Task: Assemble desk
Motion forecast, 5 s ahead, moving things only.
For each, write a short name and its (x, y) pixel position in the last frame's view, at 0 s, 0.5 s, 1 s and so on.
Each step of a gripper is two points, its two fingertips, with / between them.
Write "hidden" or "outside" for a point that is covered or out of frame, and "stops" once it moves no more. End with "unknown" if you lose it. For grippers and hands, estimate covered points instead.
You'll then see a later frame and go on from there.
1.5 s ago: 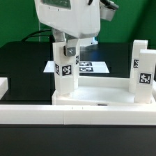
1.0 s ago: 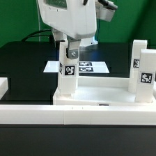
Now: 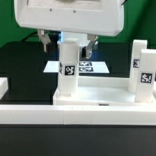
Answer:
white desk leg: (68, 70) (66, 70) (65, 70) (64, 70) (64, 70) (66, 70) (69, 70) (70, 71) stops
gripper: (52, 52)/(83, 56) (53, 55)/(86, 55) (56, 57)/(75, 56) (58, 57)/(73, 56) (57, 56)/(72, 57) (59, 56)/(71, 58) (63, 56)/(70, 59) (62, 53)/(78, 60) (57, 52)/(86, 58) (55, 55)/(89, 57) (55, 59)/(87, 58)

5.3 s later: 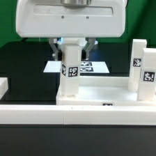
white desk leg: (70, 71) (69, 71) (67, 71) (65, 72) (66, 72) (68, 73) (69, 73) stops
white desk top with attached legs: (107, 92) (106, 92) (106, 92) (105, 93) (106, 93) (107, 93) (109, 94) stops
gripper: (62, 59)/(79, 59) (63, 59)/(78, 59) (59, 59)/(73, 59) (59, 59)/(71, 61) (61, 59)/(69, 61) (67, 60)/(67, 63) (69, 60)/(69, 65) (67, 59)/(77, 66) (62, 59)/(85, 65) (57, 61)/(88, 64) (55, 62)/(88, 62)

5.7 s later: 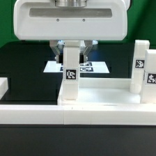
gripper: (64, 62)/(79, 62) (64, 62)/(78, 63) (68, 62)/(78, 64) (68, 62)/(77, 65) (63, 60)/(85, 66) (58, 61)/(89, 64) (56, 62)/(89, 62) (54, 63)/(87, 61) (63, 63)/(77, 62) (63, 63)/(77, 62) (64, 63)/(78, 64)

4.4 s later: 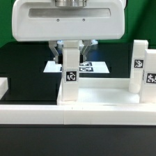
gripper: (62, 63)/(77, 62) (64, 63)/(78, 64) (67, 63)/(76, 65) (69, 62)/(74, 65) (64, 61)/(81, 66) (58, 61)/(87, 64) (52, 63)/(86, 64) (54, 64)/(82, 63) (61, 64)/(76, 64) (61, 64)/(75, 65) (64, 63)/(75, 65)

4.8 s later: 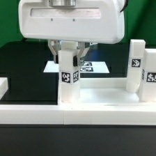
white desk leg: (69, 77) (71, 77) (72, 77) (72, 77) (72, 77) (73, 77) (73, 77) (73, 77) (72, 77) (70, 76) (69, 76)
white desk top with attached legs: (108, 94) (110, 94) (111, 95) (111, 95) (111, 95) (111, 95) (111, 95) (111, 95) (111, 95) (109, 94) (109, 94)
gripper: (63, 63)/(75, 65) (67, 63)/(75, 65) (68, 63)/(74, 65) (64, 61)/(86, 67) (61, 63)/(92, 67) (59, 65)/(93, 66) (57, 66)/(90, 64) (66, 66)/(81, 65) (65, 65)/(80, 65) (63, 64)/(78, 65) (61, 63)/(76, 66)

